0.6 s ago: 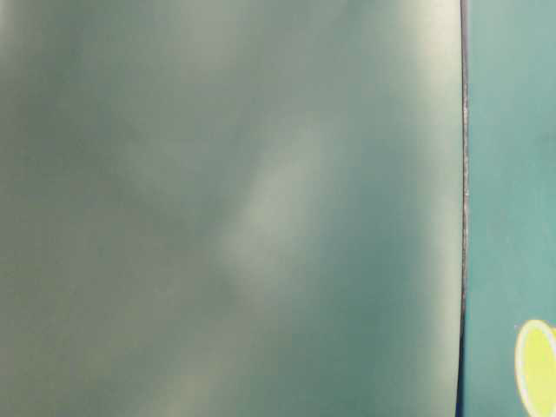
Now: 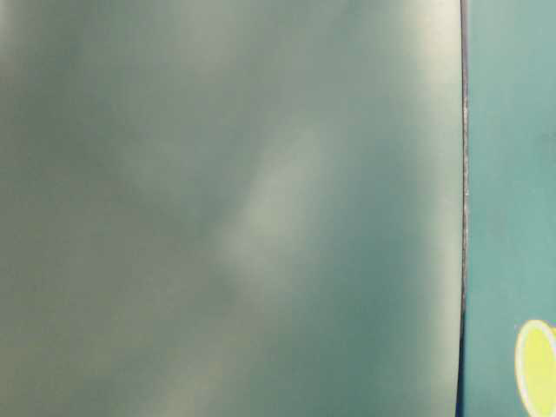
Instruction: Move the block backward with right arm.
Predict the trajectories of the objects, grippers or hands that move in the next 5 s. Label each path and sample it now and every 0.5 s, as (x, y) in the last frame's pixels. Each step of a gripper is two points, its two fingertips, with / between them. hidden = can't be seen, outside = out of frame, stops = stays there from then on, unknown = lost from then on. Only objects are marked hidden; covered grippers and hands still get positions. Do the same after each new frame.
orange block: hidden hidden hidden hidden hidden hidden (447, 102) (413, 110) (368, 123) (348, 128) (340, 127)
robot gripper: outside outside (353, 53)/(330, 52) (507, 76)/(486, 87) (554, 74)/(549, 89) outside (459, 98)/(447, 101) (424, 107)/(414, 109) (376, 125)/(369, 123) (354, 133)/(349, 128) (346, 132)/(341, 126)

